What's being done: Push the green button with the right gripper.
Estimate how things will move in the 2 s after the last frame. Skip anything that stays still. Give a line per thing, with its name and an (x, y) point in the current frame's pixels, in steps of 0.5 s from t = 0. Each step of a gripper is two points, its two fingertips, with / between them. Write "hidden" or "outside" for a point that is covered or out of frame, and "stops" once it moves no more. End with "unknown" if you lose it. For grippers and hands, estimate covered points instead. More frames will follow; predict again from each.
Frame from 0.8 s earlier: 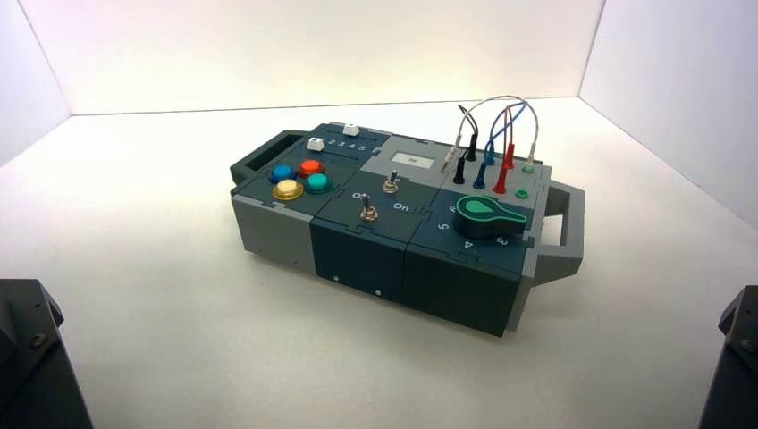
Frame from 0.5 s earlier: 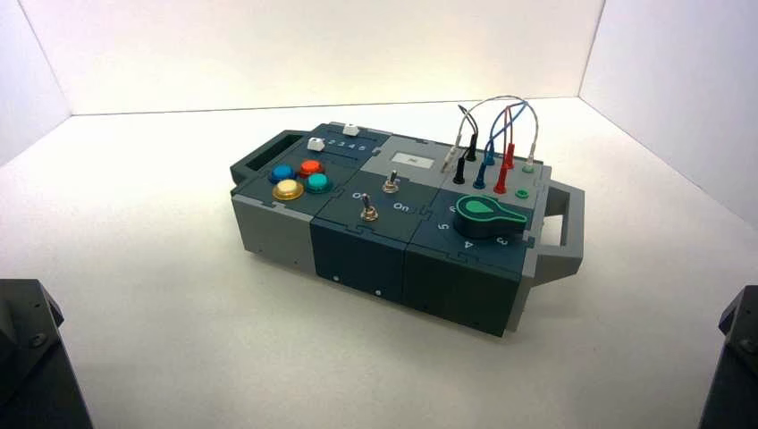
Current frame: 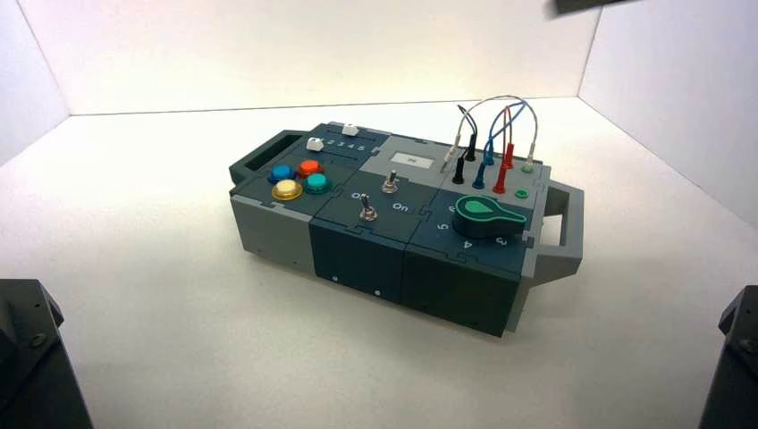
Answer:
robot's right gripper: outside (407, 51)/(407, 51) (318, 140)/(319, 140) (321, 174)/(321, 174) (316, 168)/(316, 168)

